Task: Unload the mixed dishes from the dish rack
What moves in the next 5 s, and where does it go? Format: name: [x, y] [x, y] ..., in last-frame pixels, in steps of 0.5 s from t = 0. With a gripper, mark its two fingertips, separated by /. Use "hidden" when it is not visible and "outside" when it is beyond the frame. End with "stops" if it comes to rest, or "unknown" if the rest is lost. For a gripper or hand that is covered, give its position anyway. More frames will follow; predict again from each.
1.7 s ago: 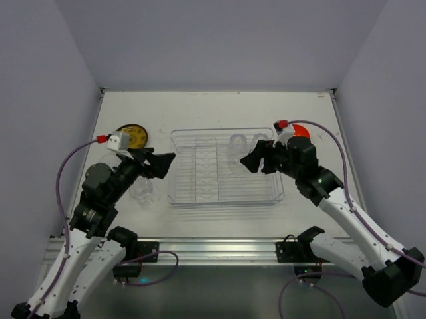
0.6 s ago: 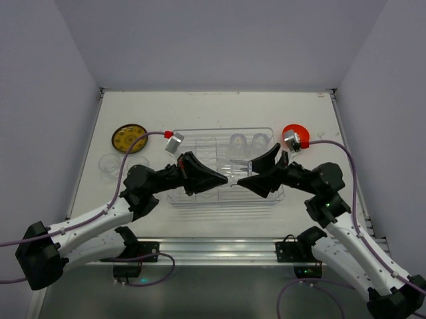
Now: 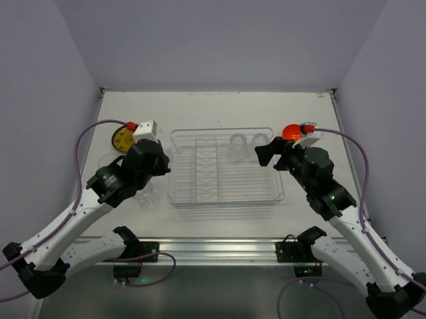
clear plastic cup: [162, 157] [147, 167] [132, 177] [118, 188] [115, 190] stops
robot's left gripper: [166, 158]/[166, 158] [117, 172]/[117, 172] [123, 181]/[123, 181] [128, 182]/[128, 182] [121, 189]/[125, 187] [106, 179]/[130, 169] [114, 148]/[138, 138] [214, 130]/[236, 137] [229, 138]/[248, 148] stops
robot's right gripper: [257, 148]/[277, 149] [265, 150]/[287, 153] [266, 151]/[288, 154] [265, 153]/[287, 156] [263, 154]/[285, 156] [261, 156]/[282, 157] [260, 156]/[281, 157] [276, 163]/[297, 166] [276, 168]/[297, 172] [277, 172]/[297, 174] [278, 174]/[298, 175]

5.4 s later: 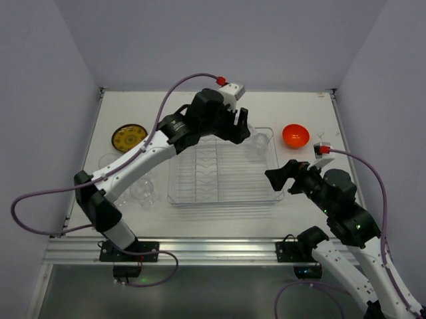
clear plastic cup: [244, 132] [251, 147] [259, 162] [264, 161] [300, 154] [307, 161] [307, 169] stops
robot's left gripper: [233, 126]/[249, 134] [247, 153]/[253, 153] [256, 165]/[255, 163] [255, 155]/[261, 157] [185, 144]/[207, 146] [174, 161]/[196, 168] [173, 164]/[196, 172] [189, 156]/[212, 163] [243, 140]/[266, 147] [253, 136]/[274, 140] [252, 138]/[271, 143]
robot's right gripper: [267, 172]/[287, 171] [255, 180]/[264, 167] [255, 182]/[257, 175] [260, 174]/[260, 174] [291, 149]/[291, 149] [302, 163]/[302, 163] [295, 163]/[302, 166] [305, 142]/[328, 154] [295, 157]/[316, 165] [300, 163]/[322, 170] [301, 164]/[322, 170]

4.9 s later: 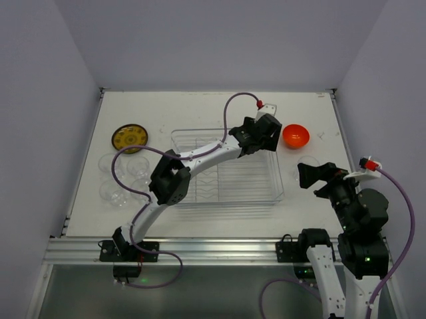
clear plastic cup: [258, 146] hidden hidden hidden [254, 138] [268, 154] [274, 152] [308, 142] [345, 152] [335, 170] [334, 169]
robot's left gripper: [252, 137]/[273, 142] [247, 143]/[265, 148] [251, 139]/[265, 143] [244, 137]/[260, 142] [246, 134]/[257, 137] [262, 151]/[265, 150] [260, 149]/[265, 148] [179, 132]/[203, 128] [143, 167]/[169, 168] [137, 169]/[163, 171] [138, 169]/[164, 172]
robot's right gripper: [301, 164]/[322, 170] [299, 165]/[320, 170] [297, 165]/[318, 170] [290, 165]/[309, 168] [271, 174]/[280, 163] [269, 175]/[272, 164] [271, 166]/[271, 166] [297, 131]/[297, 131] [342, 145]/[342, 145] [328, 164]/[328, 164] [326, 160]/[329, 163]

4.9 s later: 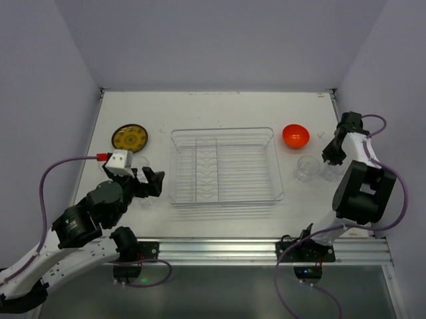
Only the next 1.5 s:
robot's left gripper: [138, 169]/[163, 172] [136, 165]/[162, 166] [124, 157]/[152, 156] [91, 166]/[121, 160]
robot's right gripper: [327, 161]/[328, 162] [330, 146]/[341, 156] [314, 148]/[339, 157] [318, 175]/[346, 182]

